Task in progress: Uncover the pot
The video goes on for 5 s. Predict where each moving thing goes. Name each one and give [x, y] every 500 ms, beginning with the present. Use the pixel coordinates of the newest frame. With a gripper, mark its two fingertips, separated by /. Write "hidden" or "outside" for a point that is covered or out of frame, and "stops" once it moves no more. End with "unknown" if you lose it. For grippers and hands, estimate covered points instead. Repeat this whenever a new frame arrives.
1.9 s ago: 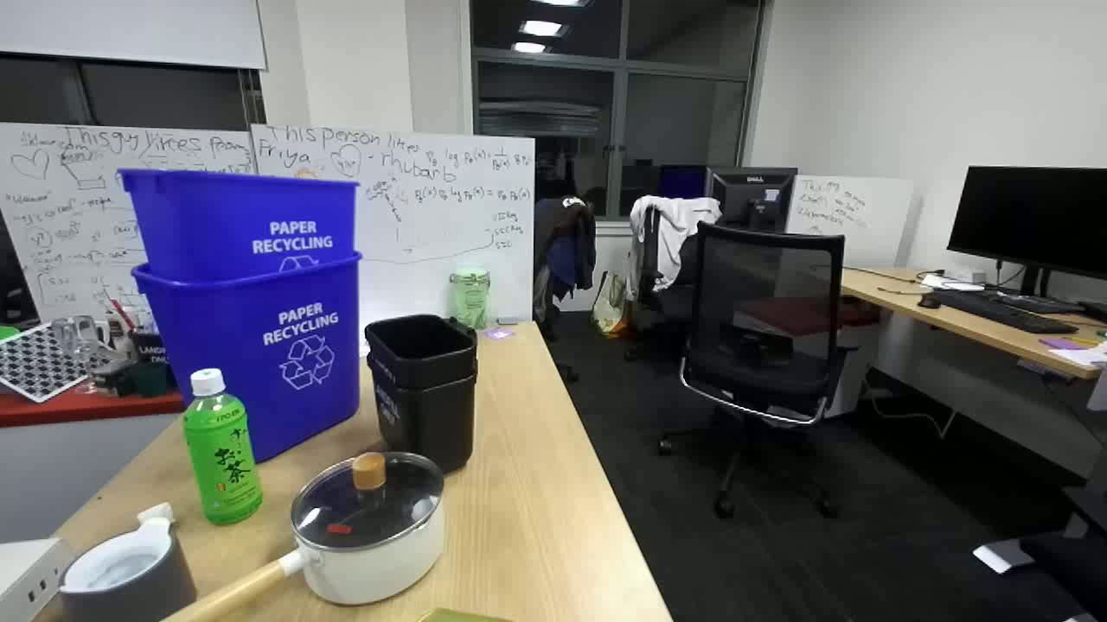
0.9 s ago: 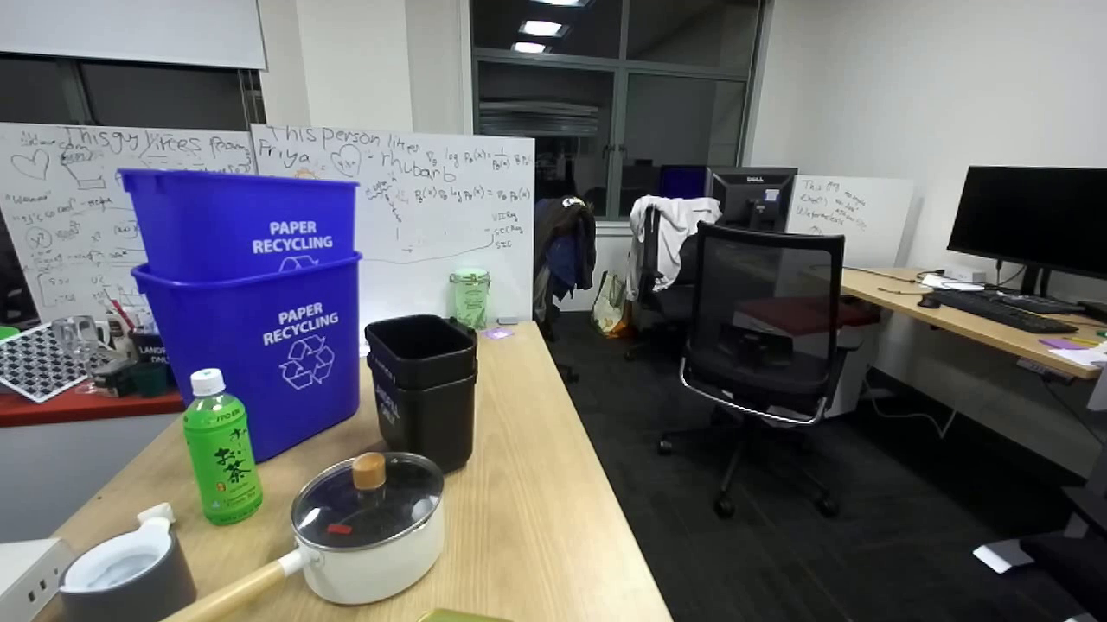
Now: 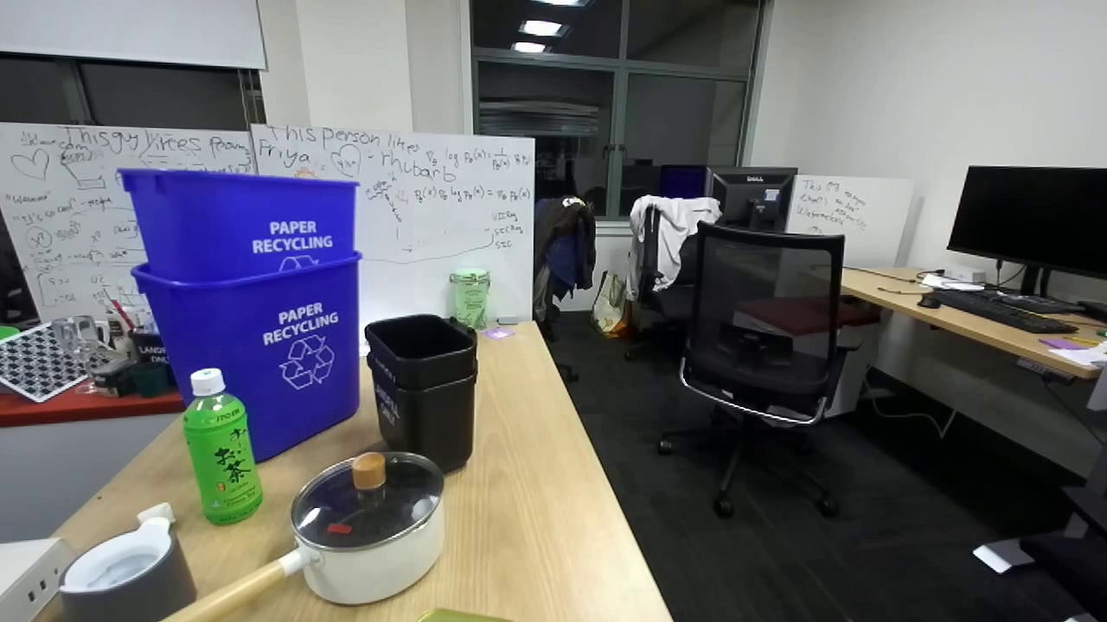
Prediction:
black robot gripper: outside outside outside outside outside [104, 446]/[21, 423] [122, 448]/[40, 426] [148, 452]/[70, 429] [189, 453]/[114, 434] [269, 449]/[195, 442] [349, 445]/[277, 450]

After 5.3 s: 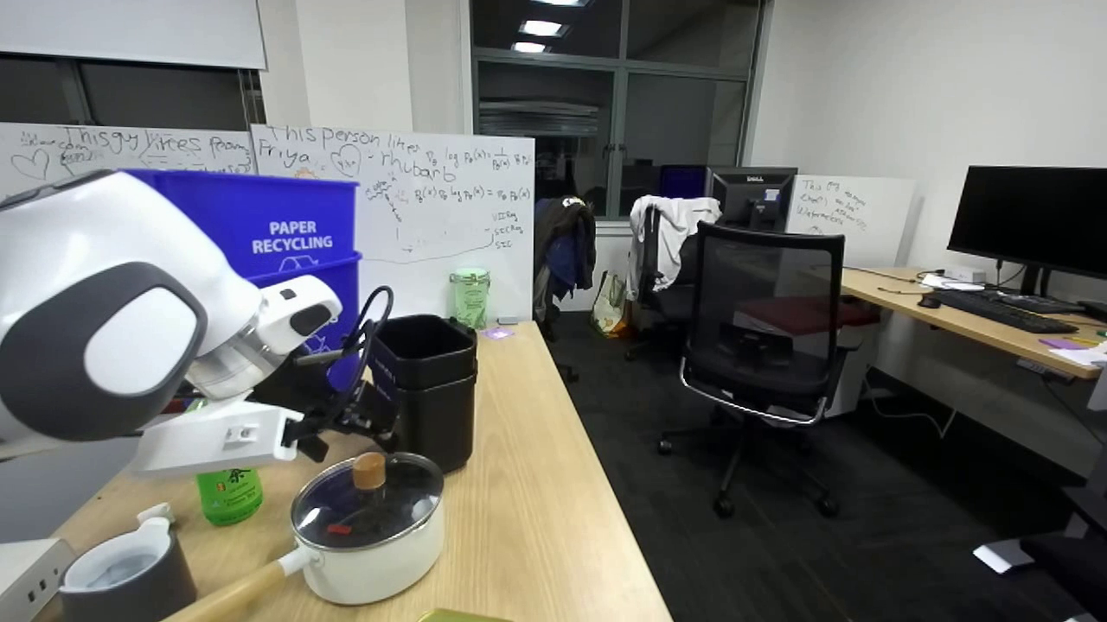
glass pot lid with wooden knob: [367, 498] [367, 498] [367, 497] [368, 494] [368, 475] [369, 428] [357, 436] [287, 531] hidden hidden hidden
black robot gripper: [391, 442]/[320, 454] [389, 457]/[332, 460] [387, 470]/[345, 465] [381, 473]/[360, 463] [381, 449]/[362, 439] [379, 394]/[359, 386] [366, 388]/[345, 382] [303, 471]/[281, 463] outside outside outside

